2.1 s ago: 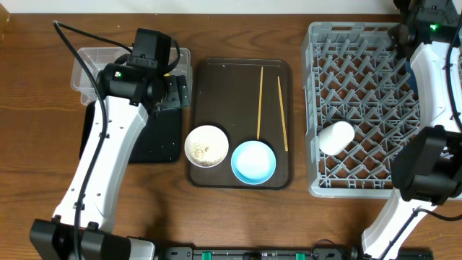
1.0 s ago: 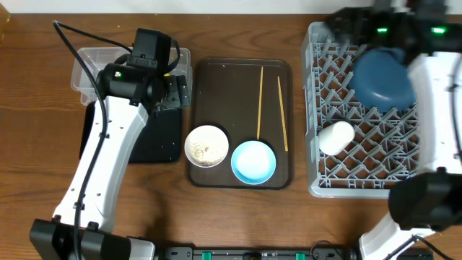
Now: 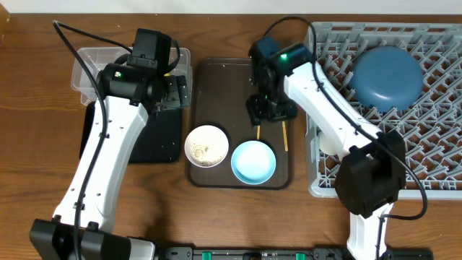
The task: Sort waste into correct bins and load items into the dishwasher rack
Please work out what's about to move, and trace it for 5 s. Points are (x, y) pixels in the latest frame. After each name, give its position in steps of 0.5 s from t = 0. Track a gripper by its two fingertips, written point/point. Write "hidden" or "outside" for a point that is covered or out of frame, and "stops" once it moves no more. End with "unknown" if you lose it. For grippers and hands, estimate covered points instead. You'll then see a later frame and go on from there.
small light blue bowl: (253, 162) (253, 162) (261, 135) hidden hidden (347, 33) (347, 33) (343, 33) (334, 45) (332, 47) hidden
robot's right gripper: (254, 126)/(275, 122) (266, 147)/(274, 145) (275, 146)/(275, 146) (370, 40)/(370, 40) (378, 18)/(378, 18) (361, 29)/(361, 29) (358, 28)/(358, 28) (358, 27)/(358, 27) (332, 37)/(353, 27) (319, 36)/(342, 24) (287, 53)/(324, 40)

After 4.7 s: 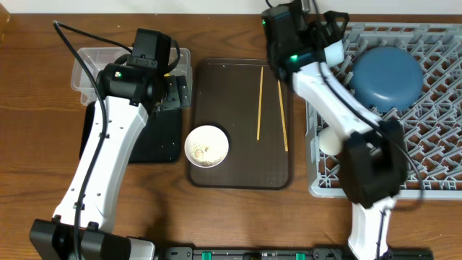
small pale pink bowl: (206, 146) (206, 146) (207, 145) (209, 145) (209, 142) (207, 135) (200, 133) (178, 127) (152, 120) (140, 114) (136, 113)
rice leftovers: (206, 149) (206, 149) (207, 148) (208, 147) (209, 145) (208, 139) (200, 137) (175, 132) (146, 133) (136, 140) (134, 142)
robot's left gripper: (138, 100)/(177, 95) (149, 100)/(187, 93) (203, 112)/(232, 114) (218, 130)/(233, 131) (226, 136)/(230, 136) (226, 137)/(227, 137) (224, 135)/(225, 135) (190, 118)/(191, 118) (156, 111)/(156, 110) (135, 101)/(135, 101) (128, 101)/(128, 100)
robot's right gripper: (318, 32)/(347, 18) (280, 65)/(315, 56) (357, 51)/(396, 60) (357, 58)/(392, 66) (358, 58)/(392, 66) (357, 58)/(392, 66) (357, 58)/(392, 66) (357, 61)/(392, 68) (356, 63)/(392, 71) stops

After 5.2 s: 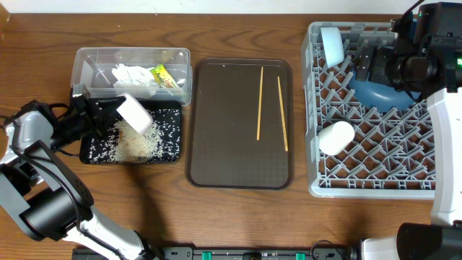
small pale pink bowl: (135, 113) (135, 113) (174, 125) (205, 135) (220, 139) (222, 139) (223, 139) (225, 136) (240, 126) hidden (364, 64)
robot's left gripper: (126, 100)/(126, 99) (126, 99)/(126, 99) (185, 115)/(185, 115) (233, 131)/(234, 131) (230, 139)/(246, 141) (156, 103)/(187, 93) (119, 113)/(150, 101) (122, 115)/(156, 105) stops
robot's right gripper: (356, 65)/(392, 73) (356, 65)/(392, 73) (355, 66)/(391, 73) (352, 66)/(388, 73) (348, 66)/(382, 73) (279, 77)/(307, 76) (234, 119)/(250, 116) (243, 129)/(244, 128) (267, 114)/(267, 114) (405, 39)/(405, 39) (373, 57)/(373, 57)

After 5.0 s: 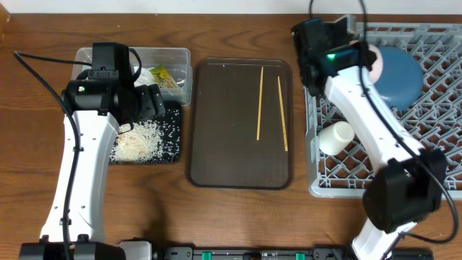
small pale pink bowl: (364, 64) (360, 75) (355, 77) (340, 81) hidden hidden (330, 89) stops
robot's right gripper: (373, 57)/(373, 57) (366, 66)/(366, 66) (359, 70)/(362, 68) (334, 71)/(344, 64) (316, 59)/(349, 44) (269, 69)/(304, 54) (256, 93)/(271, 92) (253, 117)/(266, 116) (259, 126)/(266, 126) (262, 129)/(269, 129) (254, 114)/(263, 114)

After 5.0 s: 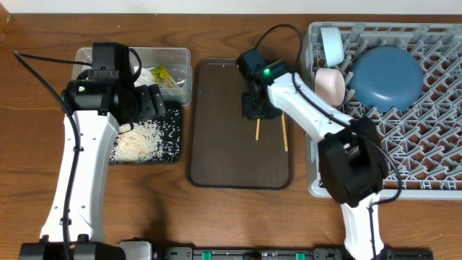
wooden chopstick: (260, 103) (260, 105) (266, 83) (354, 62) (406, 108) (398, 141) (394, 149) stops
robot's right gripper: (254, 114)/(263, 114) (260, 122)/(260, 122) (260, 107)/(260, 107) (360, 74)/(360, 74) (399, 118)/(399, 118) (385, 118)/(390, 133) (378, 89)/(398, 117) (286, 75)/(317, 81) (267, 104)/(296, 100) (275, 108)/(289, 107) (276, 113)/(283, 112)

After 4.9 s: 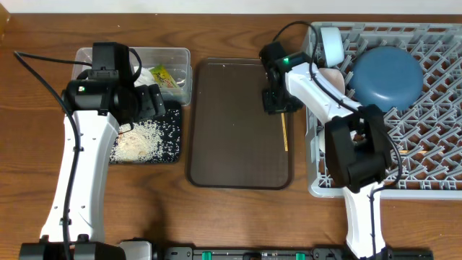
wooden chopstick: (282, 113) (280, 115) (300, 80) (370, 124) (385, 141) stops
robot's right gripper: (275, 112)/(284, 111) (280, 114)/(280, 114) (294, 78)/(294, 78) (403, 103)/(405, 106) (399, 133)/(400, 137) (372, 82)/(410, 108) (352, 108)/(399, 117) (352, 80)/(401, 81) (337, 138)/(380, 133) (330, 150)/(370, 145) (331, 149)/(371, 145)

